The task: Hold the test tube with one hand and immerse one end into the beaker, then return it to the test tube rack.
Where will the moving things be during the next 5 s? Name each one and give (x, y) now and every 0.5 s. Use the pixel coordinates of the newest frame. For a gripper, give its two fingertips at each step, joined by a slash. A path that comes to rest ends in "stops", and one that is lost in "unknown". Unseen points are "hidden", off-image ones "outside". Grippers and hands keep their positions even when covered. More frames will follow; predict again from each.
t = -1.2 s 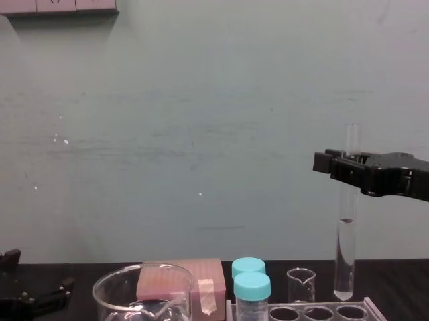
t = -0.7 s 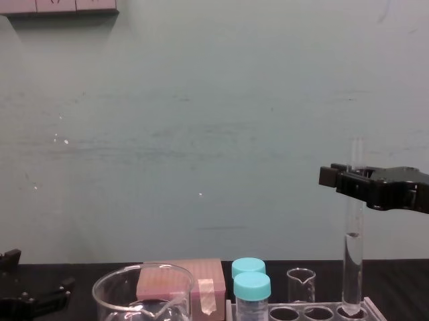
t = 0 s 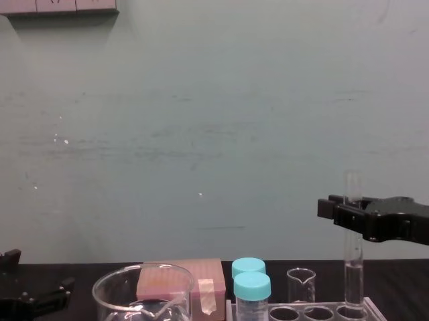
glass test tube: (354, 257) (351, 270) (349, 280) (347, 281) (347, 281) (342, 282) stops
right black gripper: (322, 208)/(332, 203) (318, 221)/(329, 216) (314, 234)/(324, 228) (312, 237)/(322, 231) (312, 237)/(322, 231) (304, 240)/(330, 233) (300, 239)/(333, 224) (309, 198)/(347, 184) (338, 166)/(377, 156) (371, 217)/(406, 210) (397, 259)/(428, 253)

